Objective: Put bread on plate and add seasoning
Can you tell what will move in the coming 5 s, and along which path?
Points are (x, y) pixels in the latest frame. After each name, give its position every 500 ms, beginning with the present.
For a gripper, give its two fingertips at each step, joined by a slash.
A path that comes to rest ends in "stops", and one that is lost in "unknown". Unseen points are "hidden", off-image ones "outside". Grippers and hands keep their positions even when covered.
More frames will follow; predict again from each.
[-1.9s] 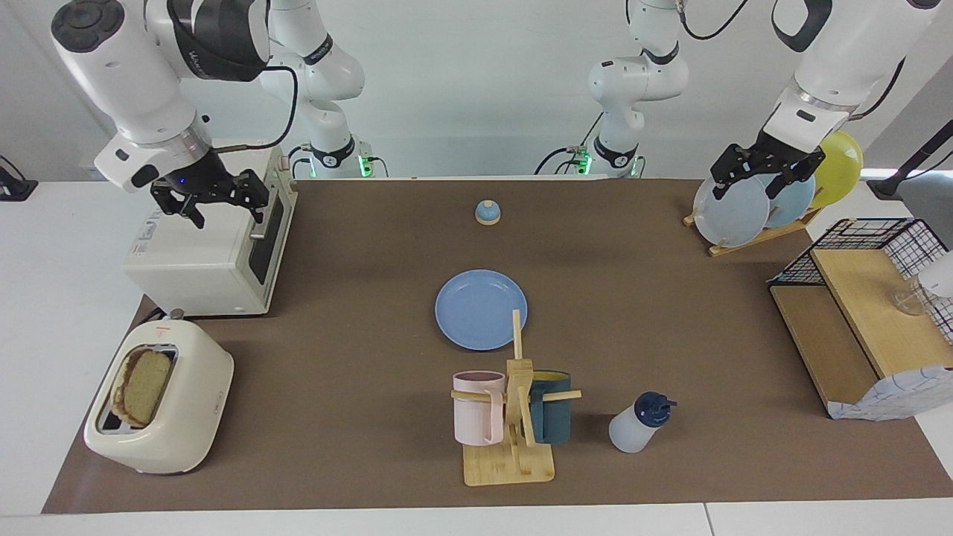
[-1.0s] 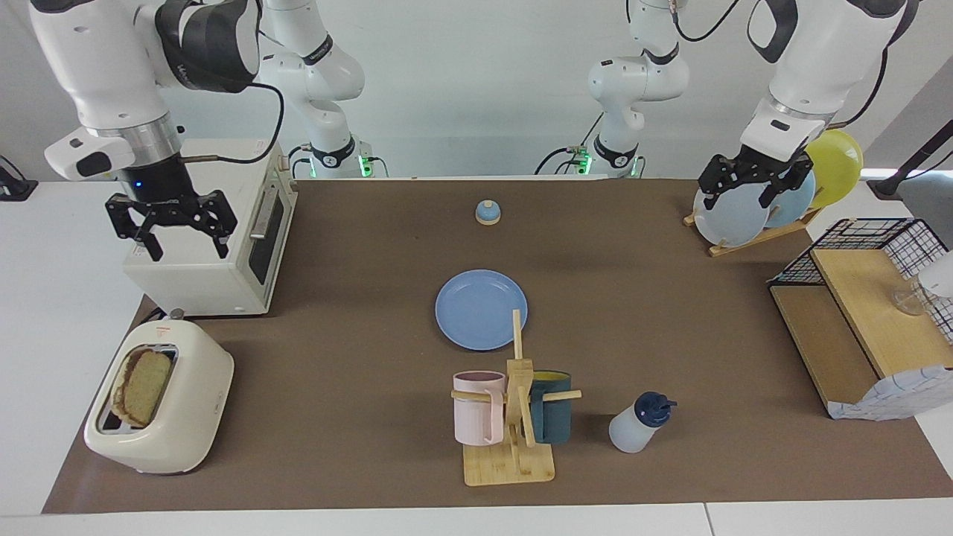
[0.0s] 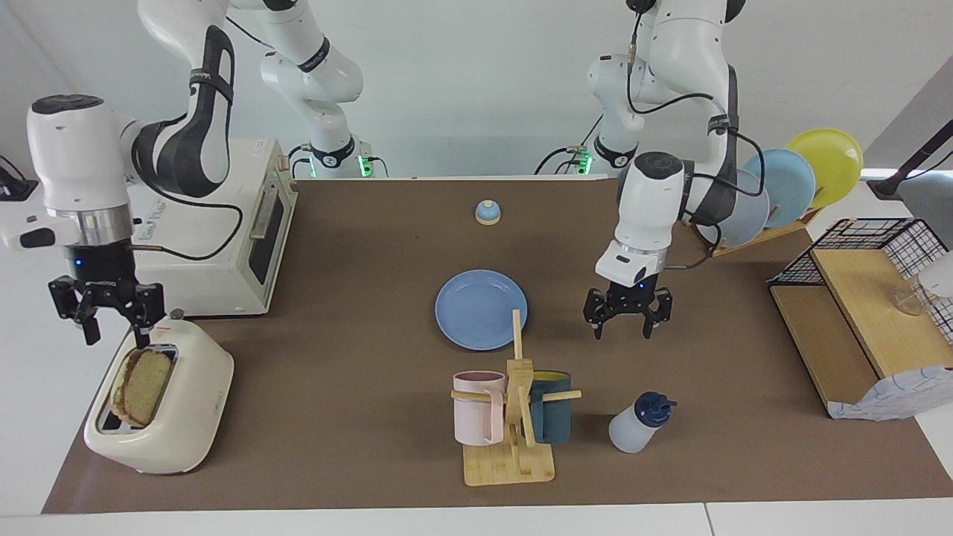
slice of bread: (143, 389) (143, 389) (142, 387) (174, 353) (246, 320) (375, 286) (456, 284) (475, 293) stops
seasoning bottle with blue cap: (639, 423) (639, 423) (639, 423) (639, 423) (639, 423) (639, 423) (641, 424) (648, 427) (654, 431) (667, 427) (660, 356)
robot's left gripper: (602, 337)/(647, 336) (596, 384)/(640, 385) (608, 408)/(654, 407) (611, 414)/(658, 414) (612, 420)/(659, 419) (614, 422)/(661, 421) (615, 423)/(663, 422) (616, 424)/(662, 422) (643, 435)/(668, 433) (654, 434)/(675, 432) (659, 361)/(683, 364)
robot's right gripper: (95, 341)/(142, 345) (107, 366)/(151, 369) (125, 368)/(132, 368) (135, 336)/(141, 335) (205, 296)/(211, 295) (375, 266)/(379, 264) (450, 270)/(454, 268) (482, 277)/(485, 276) (481, 281)/(484, 280) (481, 279)/(484, 278) (468, 285)/(471, 285)

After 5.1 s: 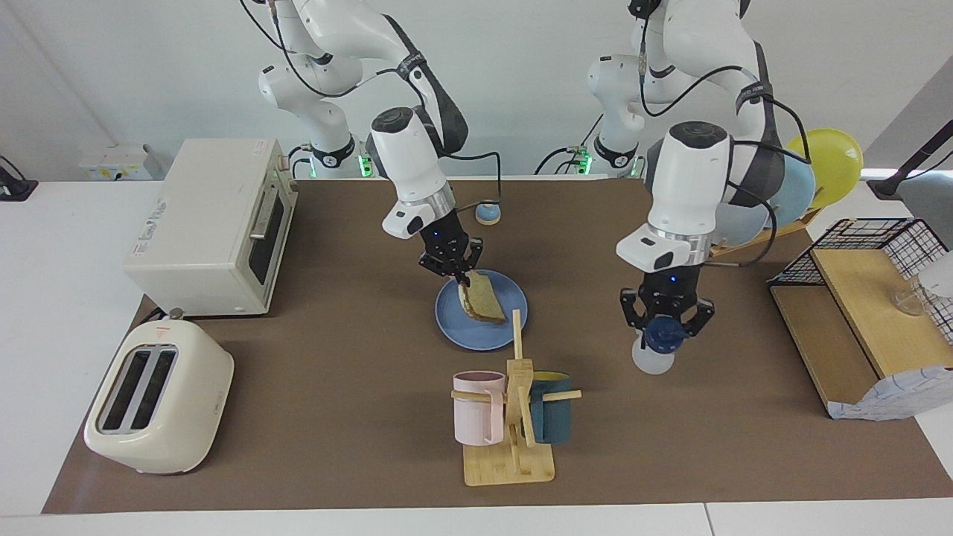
seasoning bottle with blue cap: (658, 344) (619, 247) (602, 210) (608, 193) (609, 174) (574, 185) stops
robot's left gripper: (645, 344)/(669, 348) (614, 245)/(631, 256) (592, 206)/(604, 219) (605, 191)/(614, 205) (607, 170)/(617, 184) (563, 183)/(572, 197) stops
robot's right gripper: (464, 287)/(467, 286) (447, 293)/(453, 292) (428, 288)/(466, 284) (458, 232)/(500, 225) (490, 187)/(534, 171) (513, 158)/(558, 140) (531, 159)/(558, 148) (545, 159)/(561, 153) (549, 159)/(555, 157) stops

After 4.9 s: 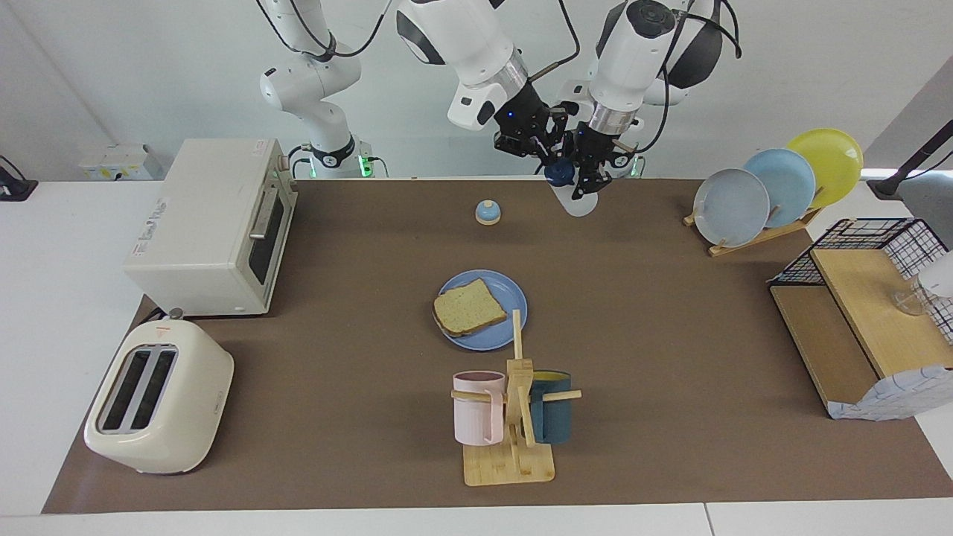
seasoning bottle with blue cap: (572, 186) (573, 186) (574, 186) (584, 188) (590, 198) (578, 216) (555, 236) (547, 254) (542, 267) (546, 280) (554, 291)
robot's left gripper: (567, 184)/(576, 198) (570, 184)/(579, 197) (569, 183)/(578, 197) (576, 185)/(585, 198) (592, 192)/(603, 204) (571, 213)/(580, 225) (553, 235)/(560, 247) (551, 245)/(557, 256) (548, 266)/(550, 277) (533, 269)/(531, 278) (550, 284)/(549, 294)
robot's right gripper: (549, 162)/(555, 160) (554, 164)/(559, 162) (554, 175)/(556, 175) (476, 217)/(510, 209) (290, 242)/(343, 239) (231, 226)/(288, 230) (214, 223)/(269, 228) (217, 211)/(270, 214) (217, 211)/(270, 214) (212, 212)/(264, 216) (208, 215)/(261, 219)

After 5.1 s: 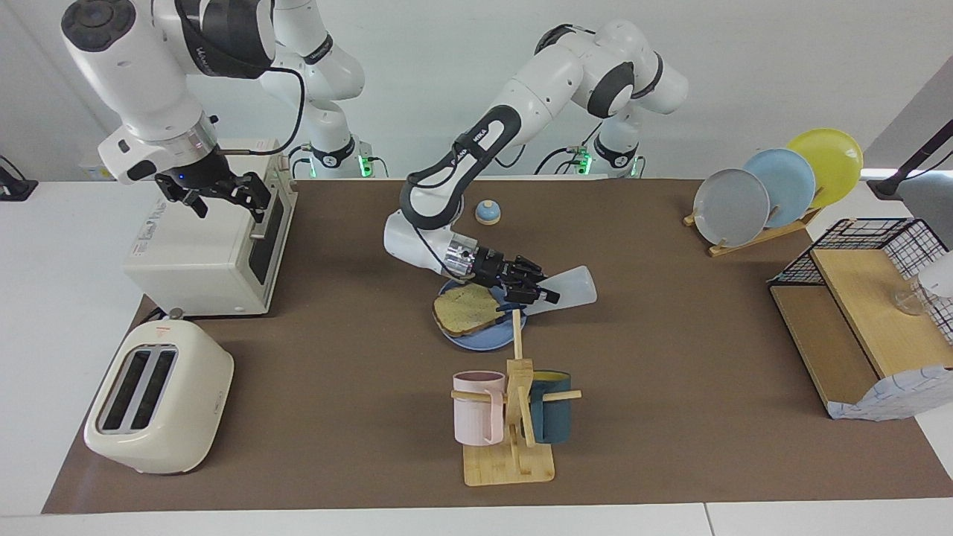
seasoning bottle with blue cap: (555, 293) (556, 294) (557, 294) (559, 295) (562, 299) (565, 300) (589, 265) (650, 265) (657, 311) (664, 356) (656, 390)
robot's left gripper: (557, 288)/(557, 298) (524, 271)/(521, 280) (544, 280)/(543, 289) (561, 290)/(560, 301) (547, 286)/(545, 296) (570, 298)/(570, 309) (583, 255)/(592, 265) (649, 259)/(672, 266) (659, 324)/(684, 327) (656, 369)/(679, 371) (647, 392)/(669, 396)

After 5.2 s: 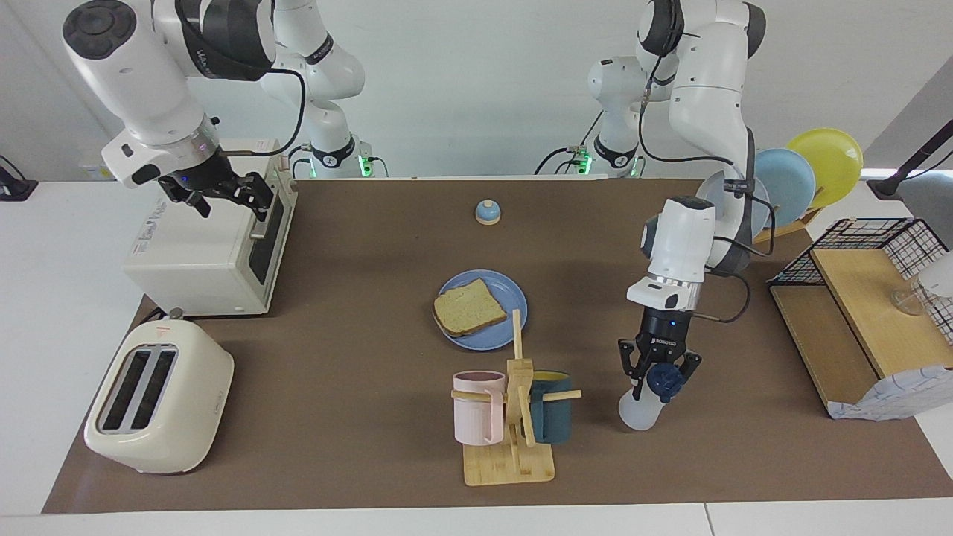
robot's left gripper: (641, 399)/(662, 403) (643, 406)/(661, 410) (636, 404)/(667, 410) (631, 400)/(677, 408) (626, 363)/(673, 371) (565, 299)/(612, 304) (610, 265)/(663, 263) (703, 230)/(759, 232) (712, 216)/(766, 219) (729, 203)/(782, 203) (725, 196)/(778, 196)

